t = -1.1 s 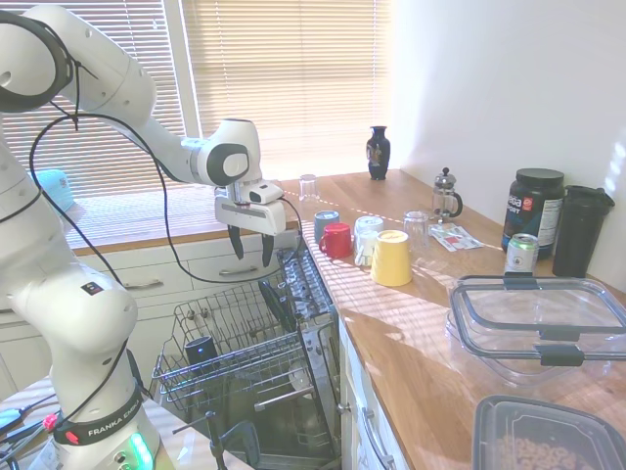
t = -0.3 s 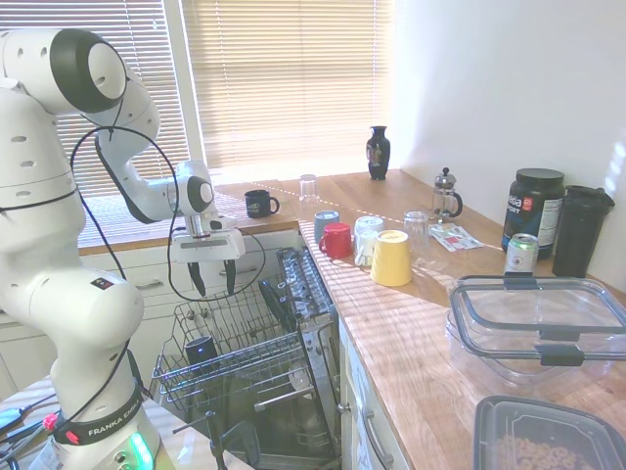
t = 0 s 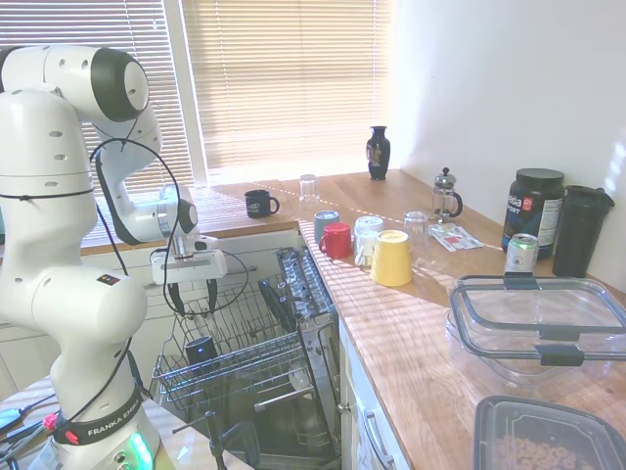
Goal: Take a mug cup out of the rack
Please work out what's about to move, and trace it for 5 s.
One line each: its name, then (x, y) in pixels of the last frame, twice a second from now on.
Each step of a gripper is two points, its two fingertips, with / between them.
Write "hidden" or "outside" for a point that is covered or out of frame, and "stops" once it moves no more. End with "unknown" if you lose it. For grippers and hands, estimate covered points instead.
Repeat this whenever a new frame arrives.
dark mug: (202, 355) (202, 355) (202, 355) (202, 355) (202, 355) (201, 355) (201, 355) (201, 349) (201, 339) (208, 317) (225, 278)
gripper: (215, 309)/(188, 311) (213, 329)/(185, 334) (212, 346)/(183, 352) (212, 356)/(184, 362) (211, 365)/(183, 371) (210, 365)/(182, 371) (208, 367)/(190, 370) (206, 366)/(197, 368) (205, 358)/(204, 359) (209, 323)/(208, 323) (223, 286)/(222, 286)

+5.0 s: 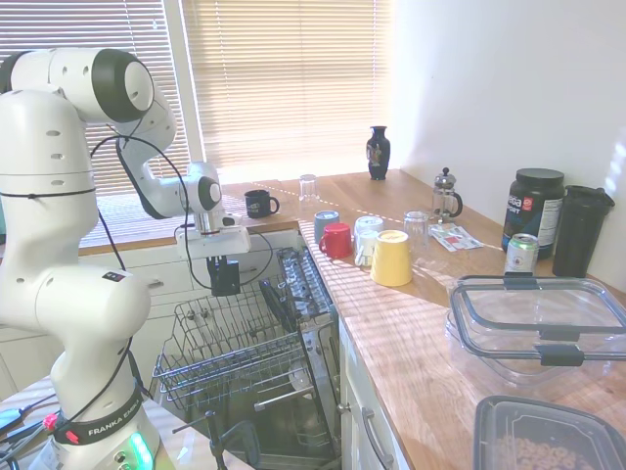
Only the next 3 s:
dark mug: (225, 278) (267, 248) (305, 240) (319, 243) (331, 246) stops
gripper: (223, 286)/(222, 286) (263, 258)/(263, 258) (299, 251)/(298, 250) (315, 256)/(315, 256) (326, 258)/(326, 258) stops

